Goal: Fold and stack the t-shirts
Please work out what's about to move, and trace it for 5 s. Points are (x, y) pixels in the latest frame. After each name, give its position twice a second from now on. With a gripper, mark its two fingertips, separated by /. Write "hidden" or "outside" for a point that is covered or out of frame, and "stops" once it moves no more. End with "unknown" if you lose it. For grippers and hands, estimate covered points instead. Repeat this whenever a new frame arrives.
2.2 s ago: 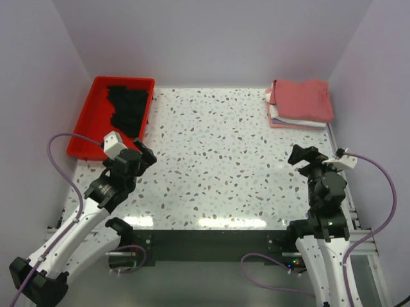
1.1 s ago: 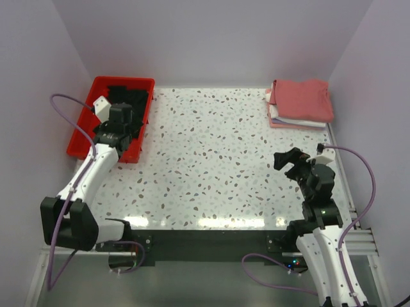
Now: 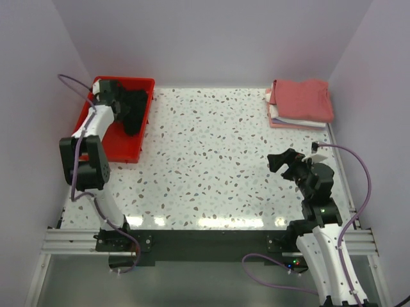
black t-shirt: (129, 108) (151, 111) (216, 132) (209, 158) (205, 160) (204, 160) (204, 160) (204, 160) (204, 160) (206, 157) (207, 150)
robot's left gripper: (124, 113)/(124, 113) (150, 63)/(150, 63) (218, 105)/(218, 105) (195, 142)/(195, 142) (159, 156)/(180, 151) (148, 172)/(168, 165) (146, 179)/(166, 171) (148, 178)/(168, 170) (169, 182)/(181, 179) (184, 174)/(184, 174) (177, 135)/(177, 135)
robot's right gripper: (268, 155)/(286, 161) (268, 155)/(286, 160) (269, 155)/(288, 160) (266, 156)/(284, 161) (245, 171)/(263, 171) (231, 178)/(248, 175) (230, 185)/(245, 183) (236, 183)/(237, 183) (237, 181)/(238, 181) (237, 182)/(238, 182) (255, 149)/(256, 149)

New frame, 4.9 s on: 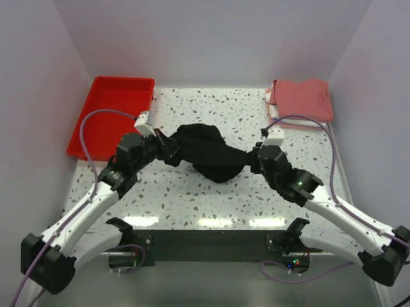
black t-shirt: (208, 153) (206, 136) (208, 121) (203, 115) (210, 80) (219, 129) (223, 148) (223, 148) (223, 146) (225, 142) (224, 141)
robot's left gripper: (181, 143)/(181, 143) (167, 109)/(167, 109) (135, 75)/(135, 75) (168, 31)/(168, 31) (180, 24)/(180, 24) (189, 150)/(195, 152) (171, 160)/(188, 160) (186, 165)/(202, 163) (192, 161)/(208, 159) (199, 149)/(216, 148) (174, 164)/(192, 163)
robot's right gripper: (251, 156)/(253, 156) (279, 117)/(280, 117) (312, 78)/(313, 77) (284, 54)/(286, 53) (283, 32)/(284, 32) (283, 144)/(286, 145) (267, 161)/(291, 165) (245, 166)/(266, 168) (243, 167)/(264, 169) (239, 166)/(259, 166) (235, 168)/(255, 167)

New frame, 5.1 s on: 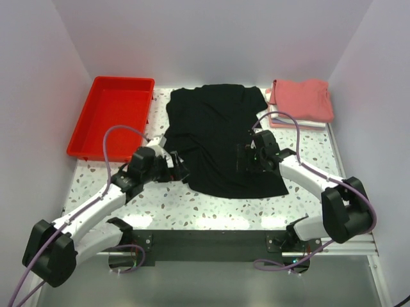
black t-shirt: (224, 141) (224, 141) (224, 141) (222, 142) (216, 146) (214, 148) (212, 149) (208, 154) (205, 158) (203, 159) (209, 157)
robot's left gripper: (172, 173)/(189, 172) (176, 185)/(182, 185) (183, 180)/(187, 180) (175, 185)/(175, 185) (160, 203)/(161, 203) (158, 188)/(178, 181) (173, 180)/(192, 174) (176, 163)/(195, 157) (175, 165)/(194, 162) (177, 191)/(195, 189) (187, 175)/(206, 173)
robot's right gripper: (235, 168)/(255, 168) (236, 170)/(256, 169) (238, 170)/(258, 170) (243, 172)/(263, 172) (246, 171)/(267, 171) (245, 174)/(266, 174) (236, 191)/(256, 187) (195, 226)/(212, 213) (202, 183)/(221, 175) (229, 134)/(249, 133) (239, 158)/(259, 158)

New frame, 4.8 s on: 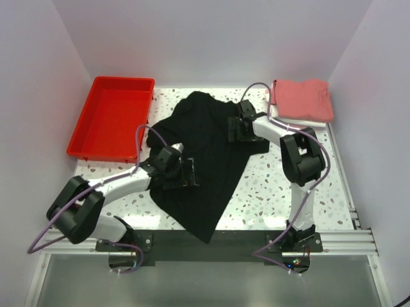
black t-shirt: (202, 159) (220, 154) (218, 148) (217, 146) (217, 146) (217, 146) (215, 148) (212, 150) (211, 150) (211, 152) (212, 158)
robot's left gripper: (179, 186)/(198, 183) (198, 150)/(216, 148) (190, 149)/(209, 149) (159, 188)/(180, 183) (169, 193)/(180, 190) (172, 193)/(172, 193) (150, 199)/(150, 199) (145, 195)/(145, 195) (144, 193)/(144, 193) (135, 189)/(135, 189) (132, 193)/(132, 193)
robot's right gripper: (234, 142)/(254, 141) (240, 183)/(261, 183) (240, 175)/(262, 175) (261, 161)/(284, 165) (266, 162)/(289, 167) (266, 164)/(289, 170) (271, 183)/(293, 191) (277, 182)/(291, 189) (275, 180)/(275, 180) (283, 186)/(283, 186) (290, 198)/(291, 199)

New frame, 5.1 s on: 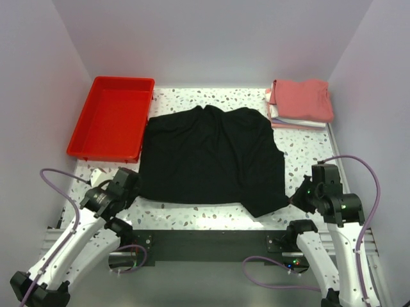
black t-shirt: (212, 160) (213, 162) (214, 156) (223, 131) (233, 121) (230, 164) (224, 178) (221, 179) (219, 177) (216, 172) (215, 176)
robot's left gripper: (132, 194)/(132, 194) (135, 195)/(135, 195) (135, 180)/(135, 180) (123, 122)/(123, 122) (66, 75)/(66, 75) (46, 88)/(46, 88) (143, 99)/(143, 99) (162, 120)/(162, 120) (158, 108)/(158, 108) (156, 102)/(156, 102) (152, 114)/(152, 114)
robot's right gripper: (290, 200)/(290, 200) (291, 198)/(291, 198) (288, 171)/(288, 171) (325, 111)/(325, 111) (409, 59)/(409, 59) outside (320, 79)/(320, 79) (285, 110)/(286, 110) (286, 108)/(286, 108) (284, 108)/(284, 108) (286, 124)/(286, 124)

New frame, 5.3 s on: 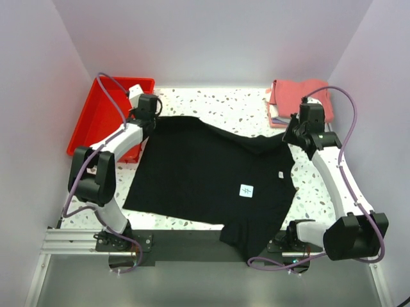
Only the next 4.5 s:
robot's left gripper: (148, 118)/(148, 118) (143, 132)/(143, 132) (143, 136)/(143, 136) (141, 135)/(157, 127) (163, 136)/(183, 130) (160, 167)/(180, 162) (156, 173)/(176, 168) (153, 171)/(173, 165) (148, 161)/(168, 154) (144, 158)/(164, 150)
robot's right gripper: (286, 136)/(286, 136) (287, 153)/(287, 153) (286, 170)/(287, 170) (278, 173)/(294, 178) (248, 172)/(264, 171) (242, 179)/(253, 175) (244, 177)/(252, 174) (249, 174)/(250, 174) (246, 171)/(246, 171) (239, 175)/(240, 175)

